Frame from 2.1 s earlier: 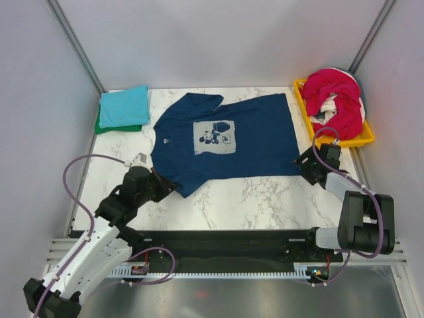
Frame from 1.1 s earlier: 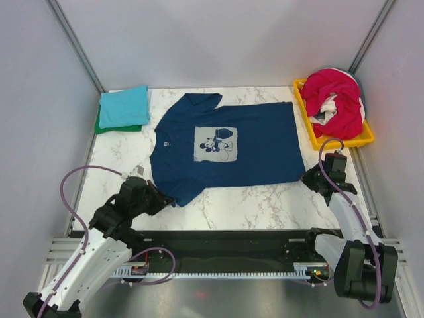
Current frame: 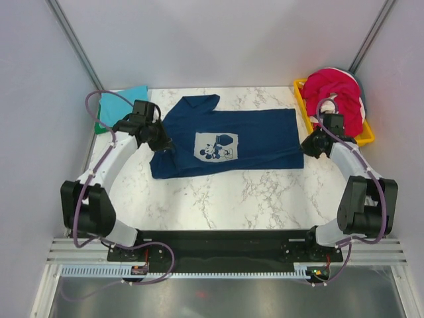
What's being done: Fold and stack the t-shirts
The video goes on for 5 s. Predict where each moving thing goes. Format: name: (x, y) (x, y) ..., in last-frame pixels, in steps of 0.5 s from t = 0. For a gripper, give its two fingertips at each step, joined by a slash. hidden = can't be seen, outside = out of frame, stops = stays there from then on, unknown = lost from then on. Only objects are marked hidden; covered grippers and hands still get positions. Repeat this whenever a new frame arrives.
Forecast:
navy blue printed t-shirt: (224, 139) (224, 137) (224, 136) (224, 136) (224, 136) (224, 135) (224, 138) (225, 158) (224, 175) stops
robot's left gripper: (173, 147)/(173, 147) (174, 128)/(174, 128) (168, 121)/(179, 116) (149, 155)/(162, 148) (154, 173)/(165, 164) (157, 165)/(163, 159) (147, 142)/(147, 142) (150, 185)/(150, 185) (145, 203)/(153, 192) (153, 169)/(160, 161) (180, 135)/(185, 132)
robot's right gripper: (300, 149)/(300, 149) (297, 146)/(297, 146) (292, 133)/(303, 143) (298, 143)/(313, 157) (294, 159)/(304, 168) (298, 159)/(298, 159) (307, 150)/(307, 150) (307, 184)/(307, 184) (301, 184)/(313, 199) (299, 154)/(314, 169) (288, 148)/(304, 160)

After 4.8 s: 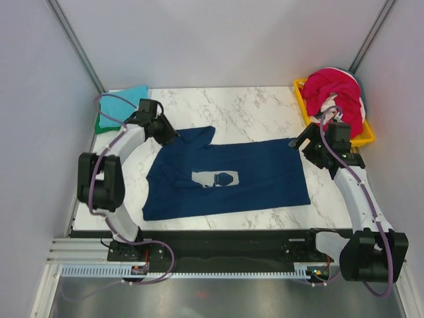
robot's left gripper: (174, 141)/(179, 137) (183, 138)/(188, 135) (185, 138)/(190, 134) (184, 138)/(189, 135) (185, 139)/(190, 137) (187, 138)/(187, 138) (186, 128)/(186, 128) (183, 138)/(190, 135) (187, 139)/(192, 137) (191, 136)/(191, 136) (191, 133)/(191, 133)
robot's right gripper: (290, 144)/(306, 156) (288, 148)/(304, 160) (288, 150)/(304, 161) (287, 151)/(304, 163) (287, 153)/(304, 164) stops

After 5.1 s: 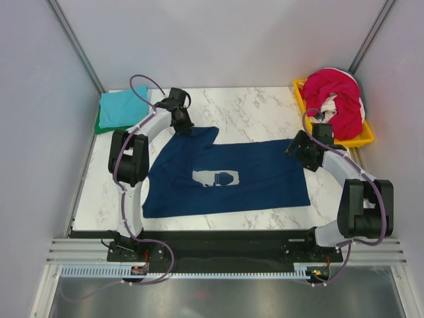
navy blue printed t-shirt: (224, 175) (224, 175) (224, 176) (224, 174) (225, 180) (226, 184) (227, 187) (230, 182) (228, 172) (221, 170) (221, 170)
robot's left gripper: (191, 132)/(191, 132) (186, 128)/(186, 128) (185, 132)/(185, 132) (180, 125)/(180, 125) (170, 152)/(170, 152) (163, 185)/(169, 183) (161, 188)/(169, 185) (177, 193)/(183, 190) (213, 128)/(219, 126) (213, 91)/(227, 89) (175, 142)/(189, 140)
robot's right gripper: (286, 153)/(302, 164) (291, 130)/(303, 137) (293, 138)/(298, 141) (295, 138)/(295, 138) (300, 146)/(300, 146) (300, 163)/(303, 165) (293, 154)/(308, 163) (271, 163)/(282, 168) (232, 203)/(245, 205) (221, 173)/(240, 175) (218, 128)/(233, 130)

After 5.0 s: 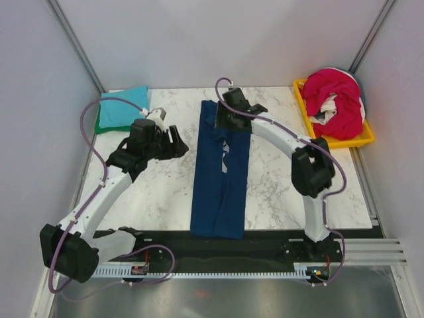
navy blue printed t-shirt: (221, 170) (221, 169) (218, 158) (217, 152) (217, 152) (217, 152) (217, 152) (218, 149) (219, 141) (220, 135) (220, 133)
robot's left gripper: (173, 149)/(187, 147) (151, 163)/(166, 163) (150, 170)/(165, 168) (164, 178)/(177, 176) (179, 198)/(189, 195) (182, 207)/(192, 204) (187, 210)/(193, 209) (193, 212)/(193, 212) (194, 187)/(194, 187) (193, 145)/(193, 145) (196, 130)/(196, 130)
robot's right gripper: (216, 126)/(231, 128) (214, 126)/(221, 127) (200, 108)/(216, 107) (220, 86)/(241, 86) (239, 203)/(255, 203) (231, 211)/(244, 212) (234, 211)/(238, 211) (243, 216)/(243, 216) (245, 192)/(245, 192) (248, 148)/(248, 148) (247, 133)/(247, 133)

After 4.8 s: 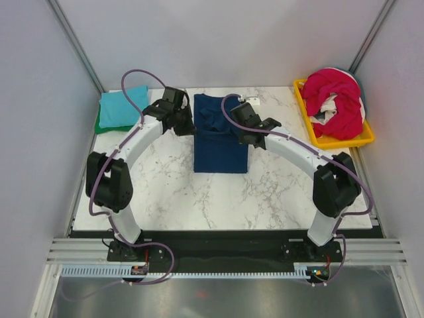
robot's left gripper: (196, 133)/(196, 133) (193, 125)/(198, 124) (173, 129)/(189, 122) (200, 168)/(209, 165) (207, 165)/(215, 163) (209, 164)/(215, 163) (195, 162)/(211, 160) (178, 177)/(192, 173) (186, 172)/(198, 167) (195, 167)/(200, 166) (198, 174)/(198, 174)
robot's right gripper: (248, 137)/(248, 137) (239, 123)/(249, 124) (247, 130)/(264, 132) (224, 143)/(227, 143) (217, 138)/(219, 138) (216, 112)/(221, 112) (232, 101)/(249, 102) (242, 170)/(256, 173) (240, 163)/(249, 165) (243, 165)/(243, 165) (245, 170)/(245, 170)

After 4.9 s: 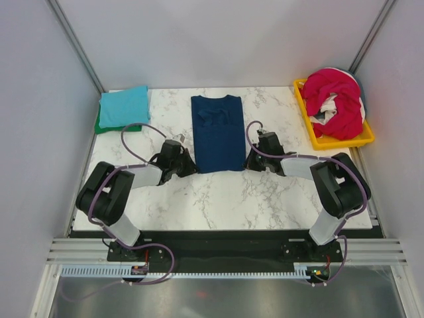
navy blue printed t-shirt: (219, 134) (217, 157) (217, 171) (217, 170) (217, 166) (216, 164) stops
robot's left gripper: (199, 170)/(199, 170) (198, 187)/(198, 187) (193, 186)/(193, 186) (189, 166)/(189, 166) (189, 151)/(189, 151) (189, 151)/(189, 151) (183, 146)/(188, 143) (190, 138)/(203, 135) (214, 178)/(220, 176) (202, 173)/(213, 171) (167, 152)/(184, 145)
robot's right gripper: (243, 166)/(243, 166) (252, 177)/(252, 177) (254, 176)/(254, 176) (250, 154)/(250, 154) (245, 140)/(245, 140) (240, 137)/(240, 137) (230, 130)/(245, 131) (234, 130)/(242, 131) (227, 171)/(227, 171) (234, 167)/(239, 168) (233, 167)/(246, 165)

